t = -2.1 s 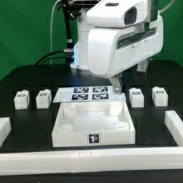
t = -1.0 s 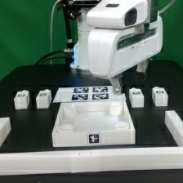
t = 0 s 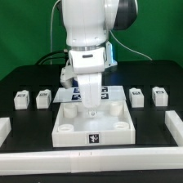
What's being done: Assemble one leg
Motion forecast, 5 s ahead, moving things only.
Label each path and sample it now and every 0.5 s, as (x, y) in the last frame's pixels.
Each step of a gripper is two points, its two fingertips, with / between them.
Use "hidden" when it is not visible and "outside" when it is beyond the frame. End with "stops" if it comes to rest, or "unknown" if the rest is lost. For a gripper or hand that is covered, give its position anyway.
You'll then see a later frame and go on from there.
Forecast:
white square tabletop: (93, 124) (94, 124) (95, 125) (102, 127) (119, 130) (136, 134) stops
gripper: (92, 114)/(91, 102) (92, 112)/(91, 107) (91, 110)/(91, 109) (92, 111)/(92, 109) (122, 116)/(122, 115) (128, 119)/(128, 118) (127, 122)/(125, 117) (128, 126)/(124, 113) (127, 122)/(124, 110) (138, 96)/(145, 87) (151, 91)/(171, 84)

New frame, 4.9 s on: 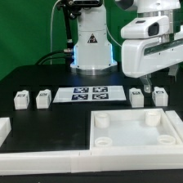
white table leg with tags: (160, 97) (160, 97) (160, 97) (160, 97) (160, 97) (160, 97) (160, 97) (160, 97) (160, 97) (161, 94) (162, 86)
gripper: (153, 91)/(170, 84) (154, 90)/(180, 85) (152, 89)/(179, 85) (150, 88)/(176, 86) (149, 90)/(175, 88) (147, 94)/(172, 93) (148, 93)/(173, 93) (150, 93)/(174, 92) (151, 97)/(175, 97) (157, 97)/(169, 97) (158, 97)/(169, 97)

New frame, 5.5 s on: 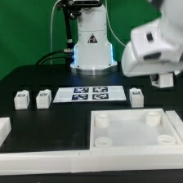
white table leg with tags: (163, 79) (166, 53) (171, 61) (178, 55) (174, 71) (172, 103) (167, 110) (167, 114) (171, 116) (167, 120) (167, 122)
gripper: (157, 81)/(169, 79) (161, 50)/(175, 49) (163, 55)/(178, 52) (167, 45)/outside (166, 58)/outside (163, 91)/(179, 89) (156, 99)/(172, 98) (158, 103)/(174, 101) (162, 105)/(178, 103) (158, 111)/(173, 109) (157, 115)/(174, 113)

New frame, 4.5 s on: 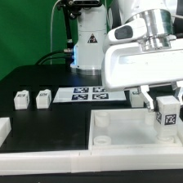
white table leg with tags: (167, 120) (167, 122) (168, 123) (168, 123) (168, 123) (168, 123) (168, 123) (167, 123) (167, 124) (168, 123) (168, 123)
gripper: (158, 111)/(173, 109) (157, 115)/(174, 113) (148, 118)/(181, 113) (148, 118)/(181, 113) (148, 112)/outside (152, 116)/outside (148, 123)/outside (158, 121)/(174, 119) (160, 120)/(176, 123) (165, 119)/(177, 125) (163, 116)/(181, 127)

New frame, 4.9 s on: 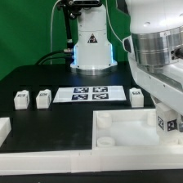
gripper: (165, 118)/(179, 127) (156, 112)/outside (155, 118)/outside (163, 117)/outside (161, 115)/(177, 119) (162, 113)/(169, 120) (162, 113)/(172, 122) (155, 113)/outside (153, 119)/outside (163, 118)/(181, 117) (161, 117)/(177, 120)

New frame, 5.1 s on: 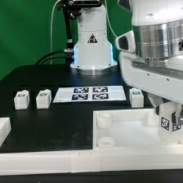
gripper: (163, 116)/(176, 121) (171, 115)/(175, 123) (166, 115)/outside (159, 118)/outside (156, 122)/outside (162, 120)/(180, 121) (165, 118)/(173, 124) (170, 117)/(173, 124) (164, 115)/outside (154, 119)/outside (151, 122)/outside

